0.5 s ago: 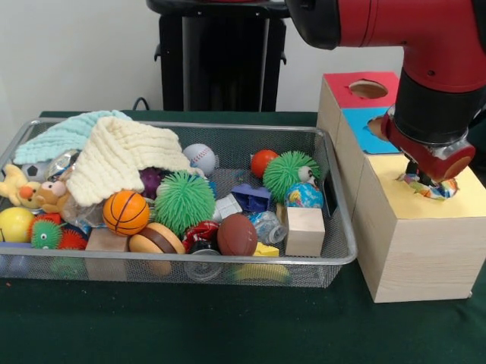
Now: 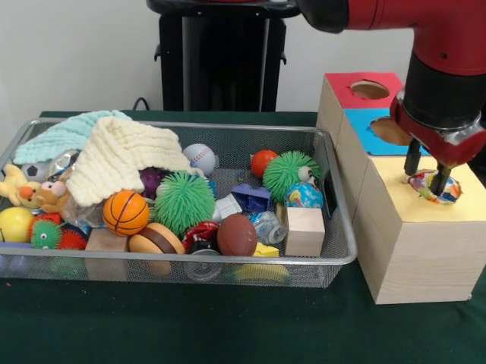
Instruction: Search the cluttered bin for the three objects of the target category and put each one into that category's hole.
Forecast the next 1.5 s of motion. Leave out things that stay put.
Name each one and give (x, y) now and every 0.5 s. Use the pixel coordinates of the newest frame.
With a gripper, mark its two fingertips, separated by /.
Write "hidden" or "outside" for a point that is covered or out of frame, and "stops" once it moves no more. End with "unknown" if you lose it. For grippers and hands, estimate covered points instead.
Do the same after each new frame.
gripper: (411, 193)/(409, 192) (410, 182)/(390, 163) (370, 176)/(348, 153) (338, 177)/(316, 153)

